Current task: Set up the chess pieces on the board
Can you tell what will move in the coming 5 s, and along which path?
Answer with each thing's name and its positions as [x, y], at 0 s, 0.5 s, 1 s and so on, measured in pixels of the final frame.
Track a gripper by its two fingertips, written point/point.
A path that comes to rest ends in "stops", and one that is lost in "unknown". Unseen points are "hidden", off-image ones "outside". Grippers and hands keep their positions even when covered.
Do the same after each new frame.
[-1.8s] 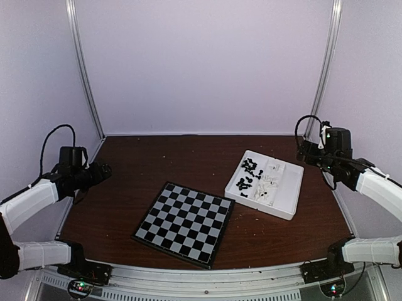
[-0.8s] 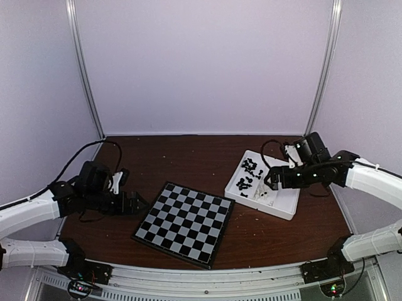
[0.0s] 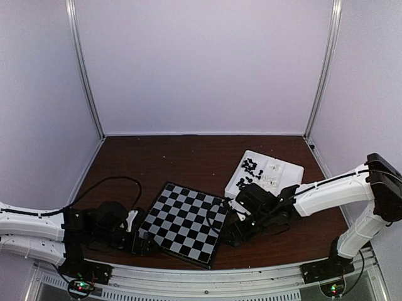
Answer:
black and gray chessboard: [185, 221] [178, 211] [180, 187] [180, 186] [180, 186] [180, 186] [180, 188] [182, 190] [187, 191] stops
robot's left gripper: [141, 246]/[159, 248] [142, 229]/[158, 223] [150, 209]/[166, 201] [132, 204]/[150, 195] [132, 199]/[149, 190] [140, 194]/[155, 183] [144, 188]/[159, 179] [148, 187]/[161, 178] [152, 189]/[166, 181] [148, 194]/[164, 187] [138, 175]/[158, 173]
robot's right gripper: [222, 242]/[241, 231] [203, 228]/[222, 220] [202, 207]/[221, 203] [209, 173]/[229, 171] [195, 173]/[216, 173] [196, 174]/[217, 176] [195, 180]/[215, 185] [196, 187]/[217, 193] [202, 170]/[225, 172] [220, 171]/[242, 172] [262, 176]/[274, 176]

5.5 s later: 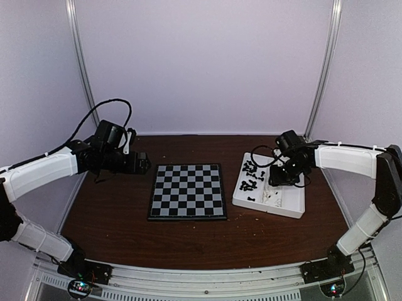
robot's right gripper: [270, 183]/[278, 182] [269, 192]/[277, 192] [265, 195]/[271, 195] [263, 194]/[270, 193] [265, 193]/[272, 193] [270, 191]/[278, 190] [267, 191]/[274, 190] [266, 192]/[270, 191] [269, 190]/[270, 189] [266, 178]/[267, 178] [227, 179]/[228, 179]

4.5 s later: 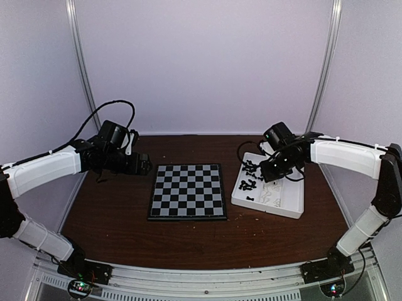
robot's left gripper: [131, 166]/[152, 167] [128, 171]/[150, 171] [118, 173]/[140, 171] [118, 174]/[140, 172] [118, 174]/[140, 172] [118, 175]/[140, 173] [119, 175]/[141, 174] stops
robot's right gripper: [264, 177]/[265, 176] [224, 180]/[225, 180] [201, 198]/[202, 198] [205, 205]/[206, 204] [207, 207]/[208, 206] [203, 205]/[209, 200] [204, 187]/[211, 183] [202, 199]/[208, 196] [204, 202]/[210, 199] [207, 206]/[214, 203] [207, 204]/[212, 202]

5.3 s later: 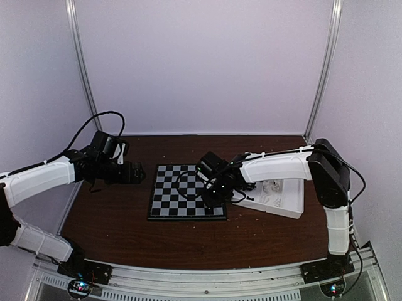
white chess piece: [207, 208] hidden hidden hidden hidden [230, 162] [223, 178] [219, 184] stops
robot's left gripper: [124, 177]/[145, 176] [138, 179]/[158, 178] [146, 183]/[165, 182] [184, 178]/[202, 182] [215, 165]/[227, 171] [219, 160]/[231, 169] [218, 161]/[230, 170] [201, 164]/[213, 168] [209, 174]/[217, 184] [213, 177]/[218, 190] [216, 180]/[219, 191]
robot's right gripper: [207, 203]/[212, 201] [210, 201]/[215, 199] [249, 179]/[254, 179] [250, 174]/[254, 176] [239, 161]/[242, 165] [232, 154]/[234, 158] [235, 165]/[237, 168] [241, 171]/[246, 172] [250, 169]/[255, 170] [253, 168]/[258, 168] [254, 168]/[258, 169]

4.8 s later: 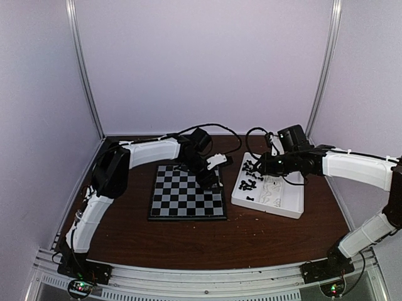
white chess piece: [220, 184] [220, 185] [221, 186] [220, 189] [215, 194] [215, 190] [216, 186] [216, 186] [216, 185] [214, 187] [210, 196]
robot's left gripper: [215, 180]/[219, 191] [217, 184]/[219, 191] [218, 187]/[218, 191] [217, 189]/[218, 192] [211, 197]/[211, 199] [213, 192]/[213, 196] [213, 187]/[214, 191] [213, 187]/[213, 190] [213, 186]/[214, 189] [213, 184]/[214, 190] [186, 173]/[195, 191]
robot's right gripper: [254, 167]/[259, 168] [254, 170]/[258, 171] [253, 170]/[257, 171] [251, 173]/[256, 174] [238, 179]/[245, 183] [218, 183]/[224, 189] [214, 181]/[216, 185] [214, 181]/[216, 184] [215, 183]/[216, 185] [215, 184]/[216, 185] [212, 192]/[212, 192]

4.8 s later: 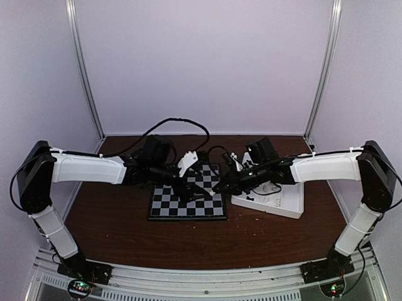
white chess piece: [212, 193] [207, 202] [210, 211] stops
robot's left gripper: [201, 176]/[208, 195] [158, 175]/[174, 187] [130, 178]/[152, 183] [130, 180]/[151, 185] [130, 180]/[151, 185] [131, 180]/[152, 185] [132, 180]/[153, 185] [138, 174]/[158, 179] [137, 172]/[157, 176] stops
robot's right gripper: [214, 191]/[214, 191] [209, 200]/[209, 199] [210, 208]/[211, 207] [209, 209]/[210, 208] [208, 208]/[208, 208] [206, 209]/[210, 206] [210, 203]/[218, 197] [256, 179]/[264, 178] [271, 176]/[275, 176] [276, 166]/[279, 166] [277, 164]/[281, 164]

